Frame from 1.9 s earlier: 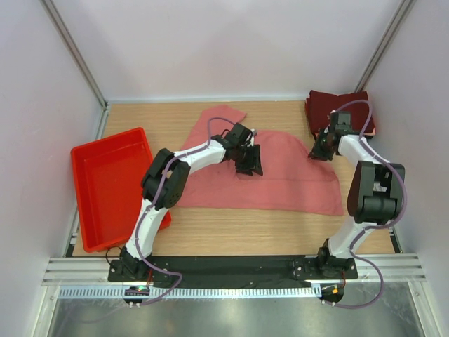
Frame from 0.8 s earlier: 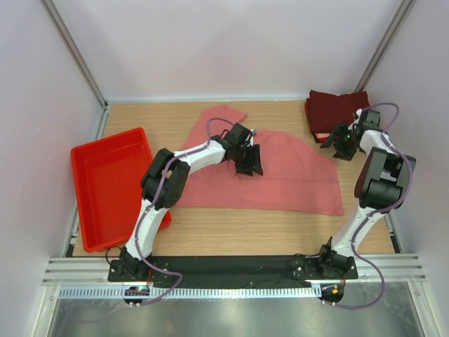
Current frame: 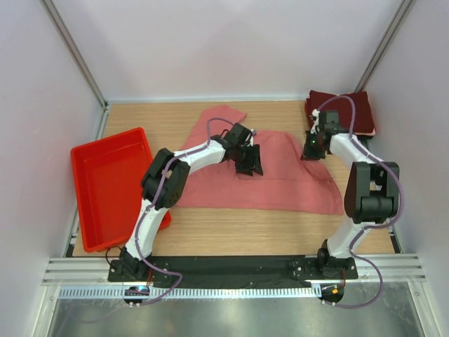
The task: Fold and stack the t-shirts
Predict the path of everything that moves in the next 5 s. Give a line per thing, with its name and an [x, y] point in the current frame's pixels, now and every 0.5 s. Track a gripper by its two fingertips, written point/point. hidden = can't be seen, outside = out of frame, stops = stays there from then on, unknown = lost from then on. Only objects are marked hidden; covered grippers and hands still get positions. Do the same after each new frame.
robot's right gripper: [304, 159]/[304, 159] [295, 172]/[303, 172] [316, 162]/[324, 167] [310, 161]/[314, 166] [311, 162]/[314, 166] [312, 165]/[313, 166] [317, 164]/[317, 164] [319, 152]/[321, 154] [315, 159]/[318, 164] [312, 162]/[315, 166] [319, 154]/[319, 154]

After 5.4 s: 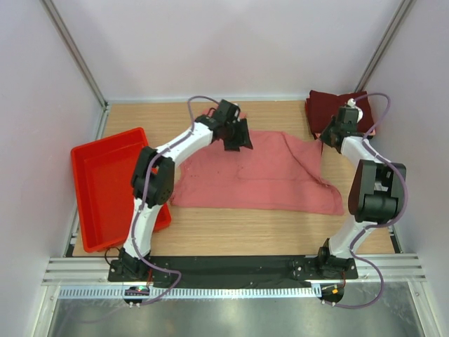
robot's left gripper: [240, 150]/[251, 147] [198, 121]/[208, 116] [198, 120]/[207, 115] [195, 115]/[204, 109] [202, 110]/[208, 106] [209, 112]/[209, 112] [204, 104]/[204, 104] [200, 110]/[200, 110] [192, 111]/[192, 111] [190, 118]/[190, 118] [186, 129]/[186, 129]
robot's right gripper: [323, 138]/[323, 138] [330, 123]/[330, 123] [326, 126]/[326, 126] [321, 126]/[321, 126] [318, 127]/[318, 127] [319, 129]/[319, 129] [326, 127]/[326, 127] [331, 130]/[331, 130] [334, 133]/[334, 133] [338, 137]/[338, 137] [343, 150]/[343, 150]

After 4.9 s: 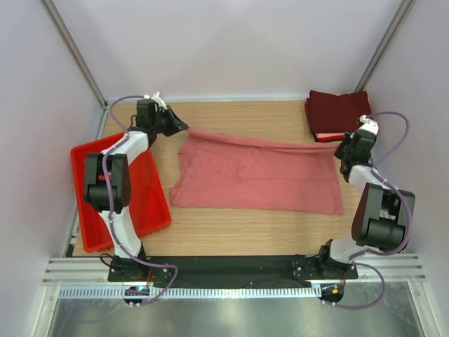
robot's left gripper: [187, 126]/[187, 126] [184, 144]/[184, 144] [181, 150]/[181, 150] [174, 151]/[179, 149] [193, 162]/[200, 160] [186, 172]/[193, 169] [188, 145]/[197, 143] [200, 149]/[207, 148] [204, 153]/[209, 154] [208, 156]/[213, 157] [208, 156]/[213, 158]
robot's right gripper: [342, 147]/[342, 147] [342, 166]/[342, 166] [343, 169]/[343, 169] [340, 166]/[348, 172] [329, 174]/[334, 179] [334, 178]/[337, 181] [329, 160]/[334, 164] [316, 155]/[321, 159] stops

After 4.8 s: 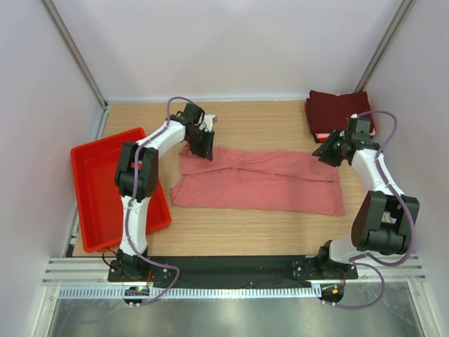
robot's left gripper: [209, 158]/[213, 159] [208, 157]/[213, 158] [212, 159]/[212, 159] [214, 179]/[215, 179] [197, 166]/[206, 167] [189, 165]/[198, 163] [187, 169]/[196, 166] [184, 168]/[193, 166] [177, 163]/[187, 161] [187, 172]/[197, 170] [186, 180]/[196, 178]
robot's right gripper: [314, 154]/[319, 158] [313, 154]/[319, 158] [313, 154]/[319, 158] [312, 153]/[318, 157] [306, 153]/[313, 158] [239, 166]/[245, 166] [227, 176]/[233, 175] [225, 174]/[229, 173] [229, 175]/[229, 175] [231, 181]/[231, 181] [230, 181]/[230, 181]

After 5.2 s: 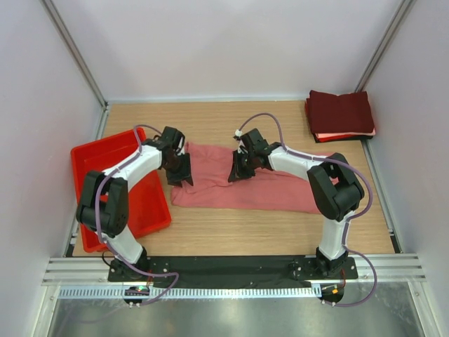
robot's left gripper: [183, 186]/[192, 184] [186, 188]/[193, 186] [190, 187]/[190, 187] [186, 185]/[186, 185] [185, 189]/[185, 189] [182, 183]/[189, 181] [198, 154]/[204, 153] [186, 153]/[191, 152] [192, 152]/[197, 149] [194, 146]/[199, 144] [189, 147]/[193, 145]
robot's right gripper: [230, 181]/[230, 181] [230, 181]/[230, 181] [230, 180]/[230, 180] [232, 181]/[232, 181] [233, 185]/[234, 185] [249, 177]/[252, 178] [306, 163]/[308, 164] [329, 171]/[330, 172] [327, 165]/[328, 166] [321, 149]/[322, 150] [333, 152]/[333, 153]

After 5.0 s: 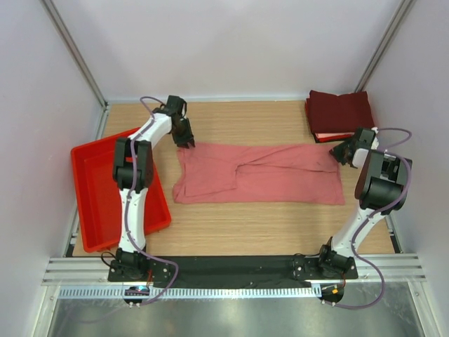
pink t-shirt: [257, 173] [259, 172] [259, 172] [259, 172] [258, 166] [257, 159] [257, 159] [260, 158] [259, 161] stops
robot's left gripper: [189, 147]/[194, 145] [192, 142]/[197, 140] [182, 140]/[188, 139] [189, 171]/[194, 170] [193, 143]/[198, 142] [185, 134]/[192, 133] [195, 157]/[200, 155] [198, 142]/[204, 140] [198, 138]/[204, 136] [204, 146]/[211, 144] [203, 140]/[209, 138]
robot's right gripper: [332, 152]/[333, 153] [335, 154]/[336, 156] [322, 146]/[331, 157] [302, 144]/[320, 157] [297, 148]/[316, 161] [276, 167]/[297, 174] [272, 183]/[289, 186] [271, 192]/[279, 193] [262, 197]/[274, 198] [276, 202]/[278, 202] [272, 213]/[274, 213]

